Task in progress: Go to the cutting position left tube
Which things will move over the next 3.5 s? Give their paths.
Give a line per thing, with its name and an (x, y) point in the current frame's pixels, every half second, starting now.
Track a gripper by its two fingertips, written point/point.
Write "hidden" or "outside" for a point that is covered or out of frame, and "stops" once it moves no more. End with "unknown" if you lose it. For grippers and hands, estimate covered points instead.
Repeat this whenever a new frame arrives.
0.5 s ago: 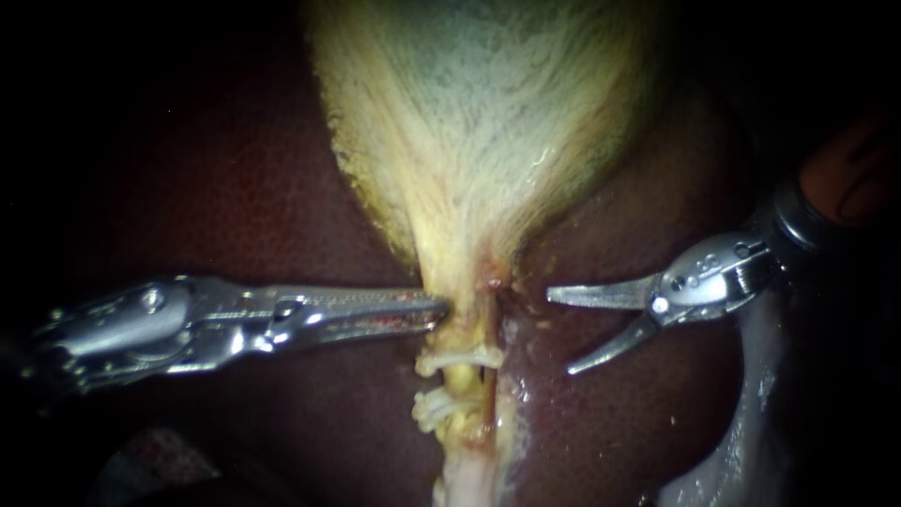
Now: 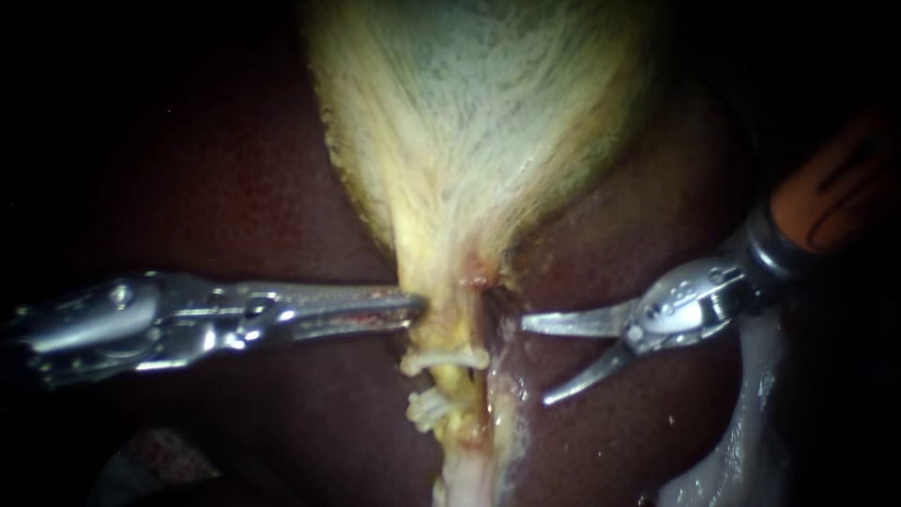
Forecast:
yellowish duct with white clips: (446, 363) (436, 365) (427, 366) (417, 368) stops
left gripper: (427, 300)/(421, 315) (409, 301)/(404, 316) (392, 302)/(386, 317) (374, 303)/(369, 318) (377, 298)/(371, 312) (381, 292)/(376, 306) (386, 292)/(380, 306) (390, 294)/(384, 308)
right gripper: (521, 323)/(543, 401) (492, 330)/(507, 408) (464, 338)/(471, 415) (435, 345)/(435, 421) (409, 368)/(418, 440) (383, 386)/(404, 453) (370, 384)/(394, 449) (362, 384)/(381, 446)

